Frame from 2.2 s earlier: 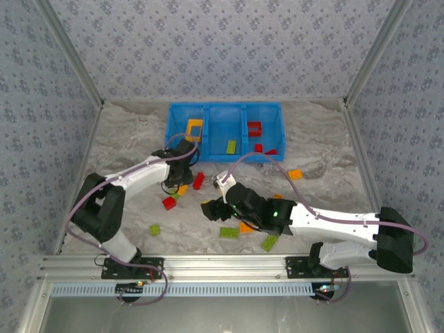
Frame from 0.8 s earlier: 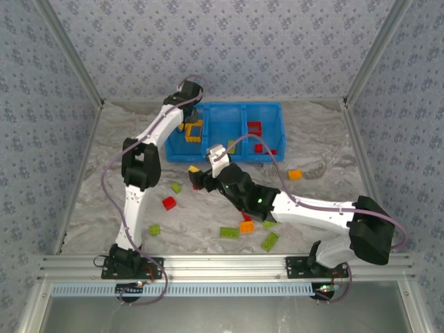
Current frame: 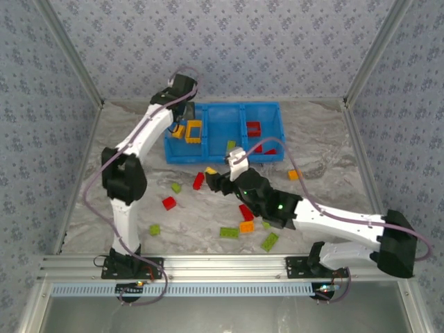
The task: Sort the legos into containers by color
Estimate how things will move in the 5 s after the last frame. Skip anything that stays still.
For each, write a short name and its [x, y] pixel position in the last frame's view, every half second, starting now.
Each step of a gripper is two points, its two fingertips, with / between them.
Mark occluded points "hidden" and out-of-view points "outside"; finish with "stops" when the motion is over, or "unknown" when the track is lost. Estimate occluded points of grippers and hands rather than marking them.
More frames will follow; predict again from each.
long green lego brick: [269, 241] [269, 241] [258, 220] [244, 192] [230, 165] [221, 148] stops
robot's left gripper: [171, 113]/[187, 112] [201, 156]/[219, 161] [210, 215]/[223, 227] [209, 209]/[223, 220] [194, 183]/[214, 188] [191, 185]/[211, 188] [188, 186]/[208, 189] [174, 183]/[195, 184] [163, 183]/[180, 179] [166, 186]/[177, 181] [170, 189]/[180, 185]
robot's right gripper: [209, 168]/[229, 159] [257, 201]/[277, 204] [263, 234]/[280, 244] [268, 232]/[275, 236] [228, 155]/[235, 156] [219, 144]/[226, 145] [218, 144]/[230, 146] [226, 121]/[240, 124] [224, 172]/[239, 168] [213, 204]/[227, 195] [210, 207]/[224, 198]

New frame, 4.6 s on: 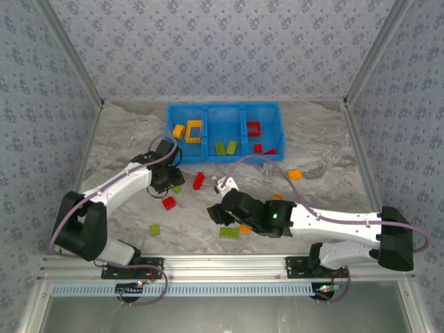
small green lego brick: [176, 187] hidden hidden hidden hidden [227, 139] stops
robot's left gripper: [167, 186]/[178, 181] [171, 189]/[180, 185] [183, 174]/[188, 173] [221, 142]/[226, 142] [224, 132]/[229, 132] [220, 136]/[231, 136] [206, 121]/[220, 120] [134, 170]/[154, 165] [118, 190]/[137, 184] [122, 191]/[141, 185] [182, 176]/[199, 177]
robot's right gripper: [211, 206]/[225, 197] [210, 207]/[224, 198] [218, 197]/[234, 189] [248, 161]/[267, 159] [244, 166]/[262, 163] [243, 170]/[261, 167] [224, 189]/[240, 181] [173, 213]/[191, 198] [163, 210]/[180, 198] [169, 203]/[178, 198] [226, 157]/[237, 156]

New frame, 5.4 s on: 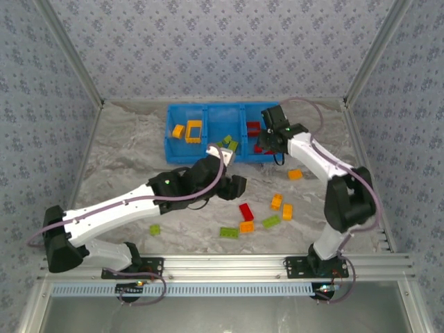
orange lego brick: [295, 174] [295, 174] [295, 174] [295, 174] [295, 174] hidden [295, 174] [295, 174] [276, 157] [239, 148] [202, 140]
robot's left gripper: [225, 175]/[242, 181] [236, 176]/[253, 183] [238, 174]/[256, 181] [251, 182]/[266, 189] [277, 179]/[293, 189] [288, 165]/[301, 178] [288, 169]/[300, 181] [291, 175]/[296, 180] [270, 159]/[276, 163] [188, 144]/[195, 144] [179, 136]/[186, 136]
robot's right gripper: [262, 142]/[272, 144] [254, 132]/[263, 134] [252, 135]/[265, 137] [283, 120]/[299, 124] [312, 165]/[330, 172] [319, 166]/[340, 174] [322, 166]/[342, 174] [320, 167]/[339, 174] [307, 159]/[327, 165] [237, 170]/[256, 167] [211, 170]/[229, 165]

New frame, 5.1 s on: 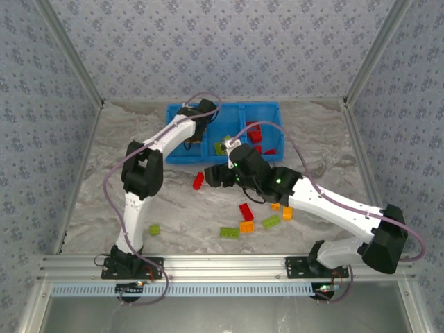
orange lego brick: [195, 138] [181, 142] [178, 144] stops
small green lego brick: [155, 229] [155, 229] [155, 229] [155, 229] [155, 229] [161, 224] [187, 190] [218, 145] [219, 142] hidden [220, 137]
robot's left gripper: [178, 135]/[184, 135] [173, 137]/[184, 138] [165, 133]/[183, 132] [121, 176]/[144, 169] [97, 209]/[118, 196] [92, 216]/[115, 202] [139, 190]/[159, 182] [186, 176]/[206, 176] [188, 174]/[208, 174] [197, 174]/[218, 175] [196, 175]/[217, 176]
robot's right gripper: [208, 171]/[226, 165] [207, 174]/[225, 168] [197, 196]/[213, 185] [176, 242]/[180, 220] [158, 240]/[160, 219] [154, 233]/[154, 226] [184, 182]/[187, 175] [216, 144]/[222, 142] [216, 135]/[222, 134] [214, 139]/[226, 135] [223, 115]/[237, 110]

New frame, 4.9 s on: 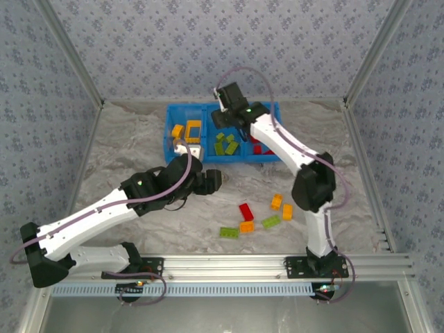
orange lego brick: [246, 226] [246, 226] [246, 226] [246, 226] [249, 224] [234, 197] [206, 160] hidden [185, 149] [182, 152] [182, 152]
robot's left gripper: [196, 174]/[217, 175] [213, 192]/[232, 193] [232, 220]/[245, 234] [240, 223]/[250, 238] [245, 226]/[249, 234] [241, 200]/[247, 206] [181, 156]/[189, 157] [182, 145]/[189, 145] [174, 149]/[188, 151] [163, 132]/[183, 131] [139, 180]/[160, 178]
robot's right gripper: [218, 118]/[231, 114] [247, 165]/[263, 160] [275, 199]/[293, 199] [280, 202]/[298, 203] [280, 202]/[298, 203] [279, 190]/[297, 189] [211, 189]/[227, 177] [202, 185]/[218, 173] [206, 183]/[224, 173] [200, 188]/[220, 182] [186, 179]/[204, 180]

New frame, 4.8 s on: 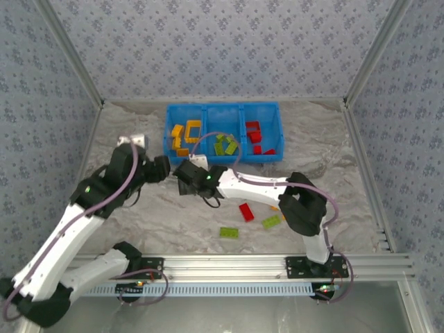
narrow red lego brick: hidden [198, 180] hidden hidden hidden [265, 140] [265, 145] stops
robot's left gripper: [142, 162]/[164, 160] [137, 191]/[156, 190] [143, 195]/[161, 195] [158, 186]/[176, 187] [210, 175]/[228, 181] [220, 173]/[239, 180] [221, 173]/[239, 180] [242, 184]/[259, 189] [268, 194]/[286, 200] [271, 197]/[282, 201] [267, 197]/[278, 201]
robot's right gripper: [186, 184]/[207, 182] [193, 180]/[207, 182] [196, 182]/[201, 183] [225, 157]/[231, 158] [265, 142]/[271, 142] [265, 138]/[271, 138] [261, 139]/[272, 139] [289, 135]/[305, 137] [307, 178]/[326, 182] [306, 180]/[325, 184] [302, 182]/[320, 186]

